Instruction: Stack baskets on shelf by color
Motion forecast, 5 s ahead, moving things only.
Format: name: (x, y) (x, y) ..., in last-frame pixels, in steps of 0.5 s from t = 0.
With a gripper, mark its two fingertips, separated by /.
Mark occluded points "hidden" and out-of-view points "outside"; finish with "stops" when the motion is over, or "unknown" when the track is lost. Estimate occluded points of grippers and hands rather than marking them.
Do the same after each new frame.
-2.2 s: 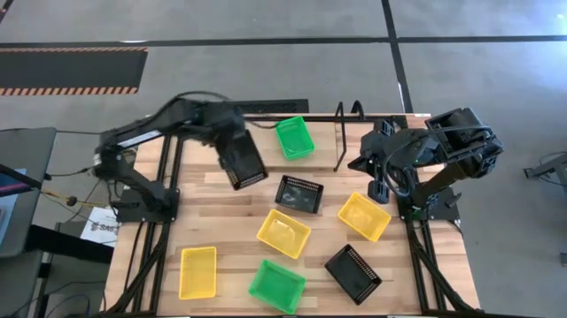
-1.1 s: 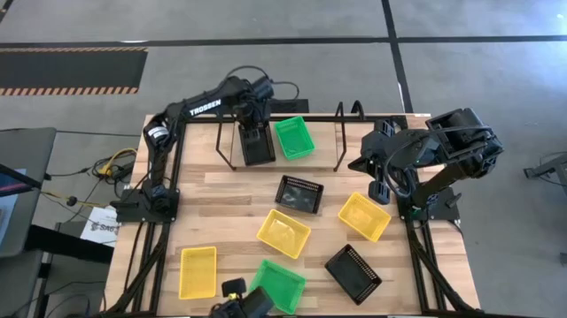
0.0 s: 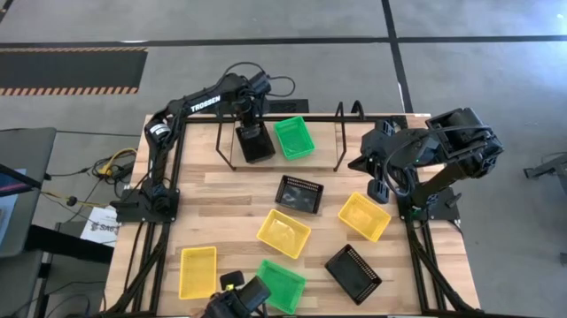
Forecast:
robot's left gripper: (249, 121)/(250, 126) (265, 125)/(268, 131) (275, 156)/(279, 164) (273, 174)/(279, 181) (269, 190)/(275, 196) (279, 187)/(287, 191) (274, 191)/(282, 194) (280, 190)/(288, 193) (278, 192)/(286, 194) (285, 188)/(287, 188) (290, 188)/(290, 188)
robot's right gripper: (349, 168)/(349, 167) (349, 168)/(349, 166) (354, 165)/(354, 163) (359, 158)/(359, 156) (379, 125)/(379, 123) (381, 123)/(381, 121) stops

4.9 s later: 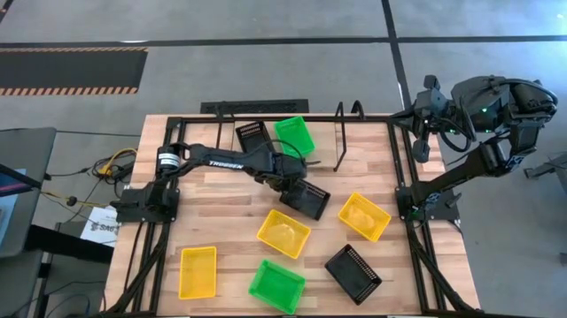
black plastic basket: (305, 199) (306, 192) (286, 174) (265, 156) (245, 138) (250, 139) (254, 141) stops
robot's left gripper: (288, 188)/(288, 188) (287, 173)/(287, 173) (258, 133)/(258, 133) (237, 100)/(237, 100) (239, 118)/(239, 118) (245, 115)/(245, 115) (247, 125)/(247, 125) (245, 125)/(245, 126) (245, 125)/(248, 129) stops
robot's right gripper: (385, 122)/(385, 120) (385, 122)/(385, 120) (384, 122)/(385, 120) (378, 124)/(378, 122) (372, 126)/(372, 124) stops

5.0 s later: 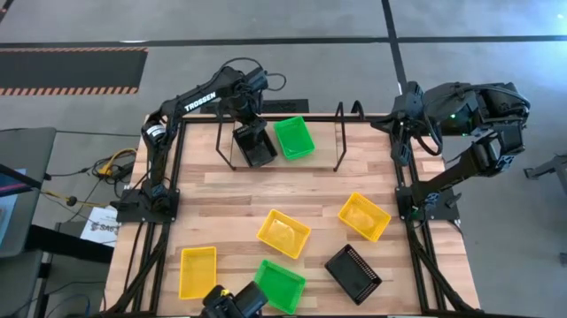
robot's left gripper: (245, 124)/(250, 128) (246, 127)/(250, 130) (246, 128)/(250, 132) (248, 121)/(253, 126) (245, 128)/(250, 133) (250, 118)/(253, 123) (247, 118)/(251, 123) (248, 134)/(254, 139) (248, 149)/(255, 155) (212, 179)/(219, 184) (201, 200)/(207, 204)
robot's right gripper: (370, 127)/(371, 125) (370, 127)/(371, 125) (370, 127)/(371, 125) (370, 127)/(371, 125) (370, 127)/(371, 125) (370, 127)/(371, 125) (370, 127)/(371, 125) (372, 121)/(372, 119) (374, 119)/(375, 118) (382, 135)/(382, 134) (376, 189)/(377, 189)

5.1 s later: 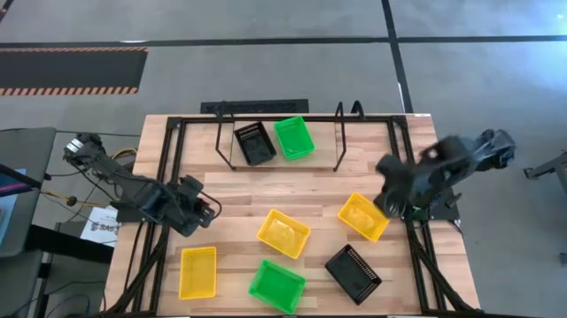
black plastic basket: (353, 274) (353, 274) (353, 274) (353, 275) (351, 275) (346, 275) (336, 259) (325, 239) (315, 222) (314, 215) (313, 209)
yellow plastic basket: (283, 233) (283, 233) (283, 233) (283, 233) (283, 233) (283, 233) (279, 231) (273, 229) (268, 227) stops
robot's left gripper: (204, 200)/(209, 204) (213, 201)/(218, 206) (215, 201)/(219, 206) (216, 202)/(221, 207) (217, 202)/(222, 207) (217, 202)/(222, 207) (217, 202)/(222, 207) (217, 202)/(222, 207) (218, 202)/(222, 207) (220, 203)/(225, 208) (223, 201)/(228, 206)
robot's right gripper: (379, 201)/(379, 201) (379, 250)/(381, 249) (360, 265)/(369, 258) (362, 269)/(372, 262) (360, 273)/(367, 267) (359, 268)/(359, 268) (354, 254)/(354, 253) (340, 231)/(340, 231) (324, 212)/(324, 211) (323, 205)/(324, 203) (322, 198)/(324, 196)

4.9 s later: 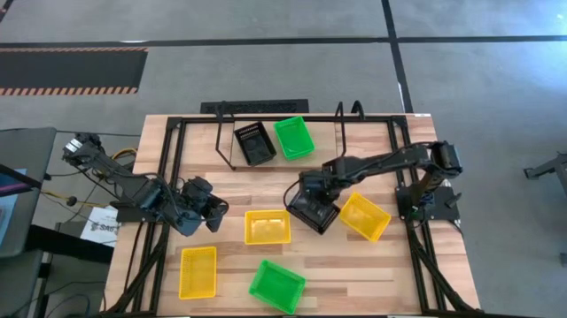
black plastic basket: (314, 210) (308, 204) (305, 191) (299, 181) (293, 171) (290, 165) (296, 167) (295, 162) (287, 163) (280, 164) (272, 167)
robot's left gripper: (223, 201)/(228, 206) (223, 200)/(228, 205) (232, 182)/(237, 186) (255, 167)/(260, 170) (263, 156)/(268, 159) (266, 159)/(270, 163) (268, 160)/(273, 166) (267, 157)/(272, 163) (266, 150)/(272, 156) (271, 151)/(271, 151) (266, 151)/(266, 151)
robot's right gripper: (322, 200)/(324, 198) (316, 196)/(318, 194) (311, 182)/(311, 182) (306, 161)/(306, 161) (311, 162)/(311, 162) (300, 156)/(300, 156) (306, 151)/(306, 151) (305, 153)/(305, 153) (292, 163)/(292, 163) (294, 172)/(294, 172) (289, 171)/(291, 165)

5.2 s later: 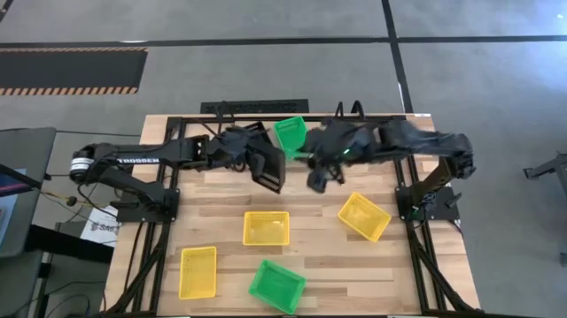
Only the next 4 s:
black plastic basket: (268, 168) (252, 144) (255, 149) (259, 146) (256, 140) (254, 141) (260, 146) stops
robot's left gripper: (261, 147)/(261, 147) (236, 124)/(236, 124) (239, 134)/(239, 134) (246, 135)/(246, 135) (241, 130)/(241, 130) (237, 131)/(237, 131) (243, 137)/(243, 137) (242, 136)/(242, 136) (244, 133)/(245, 132)
robot's right gripper: (296, 158)/(299, 150) (359, 135)/(362, 129) (379, 139)/(380, 135) (399, 139)/(400, 136) (410, 139)/(410, 138) (414, 136)/(414, 135) stops

